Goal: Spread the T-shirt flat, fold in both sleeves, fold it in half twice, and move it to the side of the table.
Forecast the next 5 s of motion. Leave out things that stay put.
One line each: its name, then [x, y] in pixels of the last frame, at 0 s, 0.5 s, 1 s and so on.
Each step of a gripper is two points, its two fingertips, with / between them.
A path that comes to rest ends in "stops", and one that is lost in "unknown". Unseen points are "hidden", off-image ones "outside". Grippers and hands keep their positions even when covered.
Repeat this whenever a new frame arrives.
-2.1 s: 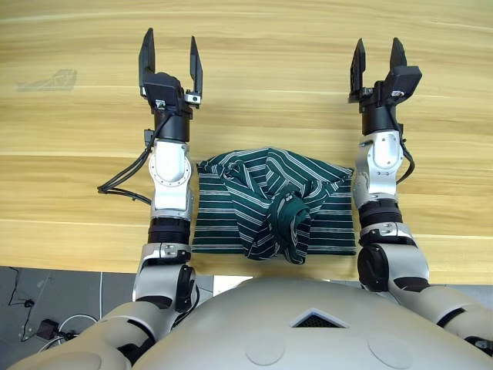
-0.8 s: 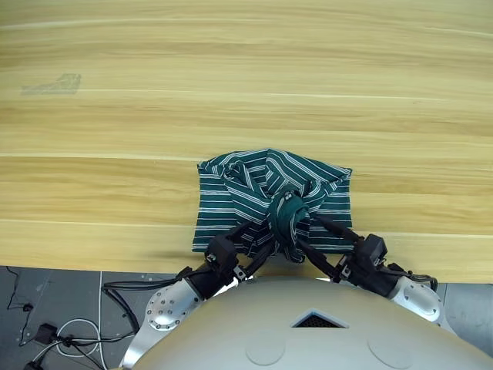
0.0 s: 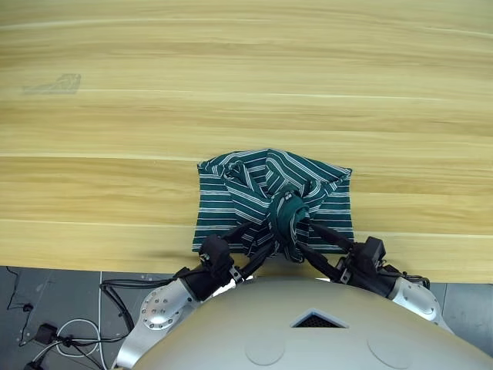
left gripper: [251, 223]/[274, 241] [254, 221]/[275, 240] [257, 220]/[278, 239] [257, 220]/[278, 240] [259, 220]/[277, 238] [261, 220]/[276, 236] [263, 219]/[273, 232] [263, 218]/[268, 224] [263, 218]/[266, 222] [243, 198]/[247, 202] [227, 187]/[231, 191]
right gripper: [297, 243]/[310, 223] [283, 238]/[300, 220] [283, 234]/[301, 221] [291, 226]/[302, 221] [283, 224]/[294, 219] [276, 222]/[286, 218] [271, 220]/[280, 217] [270, 220]/[279, 217] [266, 224]/[277, 218] [272, 225]/[279, 218] [284, 207]/[289, 200]

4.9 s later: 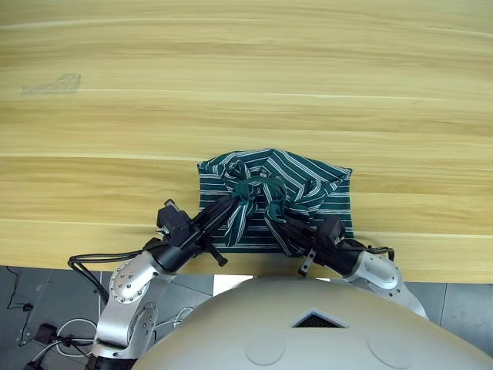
green striped T-shirt: [273, 203] [270, 189] [268, 73] [266, 16] [264, 60] [263, 126] [266, 151] [266, 151] [266, 151] [271, 136] [277, 139]
left gripper: [234, 196]/[238, 200] [197, 151]/[201, 156] outside outside outside [235, 220]/[236, 226] [230, 225]/[230, 230] [233, 180]/[230, 235] [168, 130]/[183, 166] [171, 134]/[182, 170] [171, 136]/[182, 172]
right gripper: [276, 223]/[280, 217] [319, 143]/[323, 135] outside outside outside [307, 212]/[305, 207] [312, 234]/[310, 227] [322, 214]/[313, 192] [297, 116]/[307, 97] [306, 113]/[315, 97] [309, 126]/[316, 110]

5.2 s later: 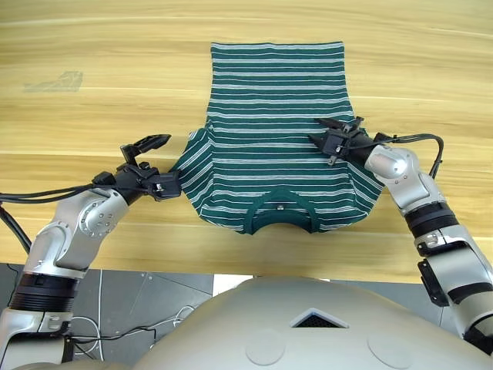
green striped T-shirt: [280, 145] [280, 145] [280, 145] [280, 145] [280, 145] [280, 145] [279, 145] [279, 145] [283, 144] [290, 144] [288, 159]
left gripper: [171, 136]/[183, 172] [152, 125]/[165, 163] [163, 143]/[162, 173] [175, 161]/[159, 183] [177, 160]/[157, 177] [172, 165]/[162, 173] [168, 164]/[165, 167] [176, 155]/[176, 158] [213, 157]/[216, 159] [263, 170]/[266, 172] [275, 214]/[283, 232]
right gripper: [308, 135]/[314, 119] [334, 98]/[347, 79] [375, 53]/[396, 43] [416, 9]/[445, 7] [416, 0]/[447, 0] [407, 0]/[437, 0] [401, 0]/[430, 0] [395, 2]/[423, 0] [385, 12]/[409, 4] [376, 26]/[398, 13] [374, 35]/[394, 24]

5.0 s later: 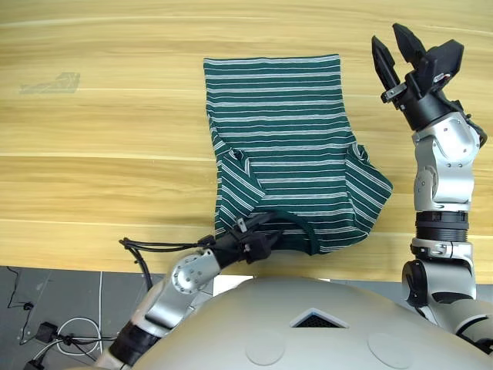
left gripper: [275, 214]/[283, 232] [105, 125]/[145, 127] [13, 75]/[70, 68] [36, 82]/[92, 78] [45, 86]/[102, 84] [49, 90]/[107, 89] [65, 94]/[121, 96] [82, 99]/[136, 104] [93, 103]/[146, 110] [116, 106]/[165, 125] [167, 141]/[194, 173]
right gripper: [374, 35]/[394, 24] [398, 118]/[411, 110] [405, 172]/[414, 165] [388, 182]/[398, 174] [383, 187]/[393, 178] [377, 188]/[382, 184] [353, 195]/[358, 192] [330, 198]/[336, 195] [321, 202]/[326, 195] [340, 183]/[346, 173] [373, 163]/[380, 154]

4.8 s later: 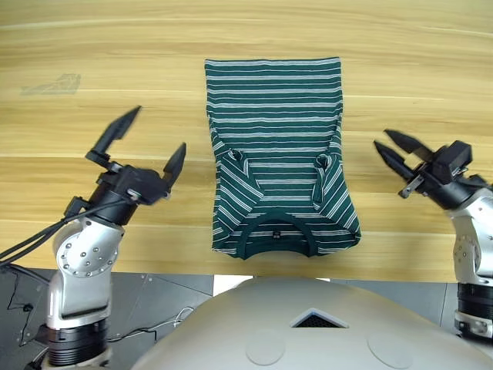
green striped T-shirt: [280, 159] [280, 159] [280, 159] [279, 159] [278, 161] [272, 174] [266, 187] [261, 174] [257, 145] [251, 124] [249, 123]
left gripper: [141, 106]/[185, 143] [206, 194]/[208, 218] [230, 206]/[222, 229] [229, 213]/[225, 226] [223, 224]/[222, 229] [212, 243]/[212, 248] [201, 261]/[201, 267] [195, 211]/[196, 217] [192, 117]/[194, 122] [177, 82]/[183, 89] [147, 59]/[172, 68]
right gripper: [374, 140]/[384, 129] [372, 198]/[373, 190] [356, 221]/[352, 212] [348, 227]/[345, 222] [346, 229]/[345, 225] [349, 237]/[352, 231] [352, 245]/[359, 237] [345, 204]/[353, 195] [331, 130]/[338, 122] [324, 100]/[331, 91] [334, 85]/[345, 74]

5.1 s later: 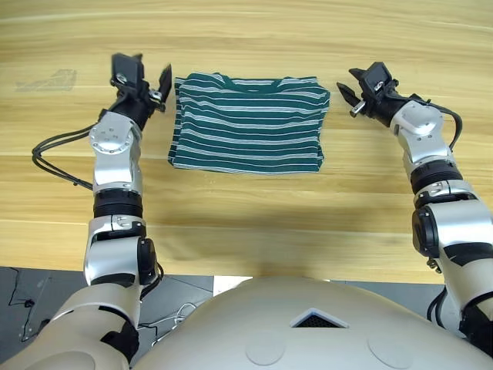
green striped T-shirt: [249, 124] [284, 115] [319, 106] [300, 121] [264, 146] [264, 146] [264, 146] [264, 146] [264, 146] [266, 145] [270, 195]
left gripper: [140, 54]/[170, 64] [140, 37]/[175, 51] [140, 19]/[180, 38] [150, 13]/[192, 35] [152, 32]/[191, 61] [161, 95]/[184, 126] [211, 169]/[206, 189] [217, 176]/[212, 191] [214, 185]/[211, 190] [215, 187]/[213, 192] [213, 245]/[211, 252]
right gripper: [337, 82]/[349, 70] [356, 88]/[363, 76] [375, 93]/[377, 81] [341, 143]/[339, 133] [296, 204]/[293, 193] [309, 206]/[309, 191] [318, 211]/[315, 198] [300, 212]/[295, 200] [297, 211]/[294, 206] [297, 203]/[294, 199] [336, 226]/[337, 220]

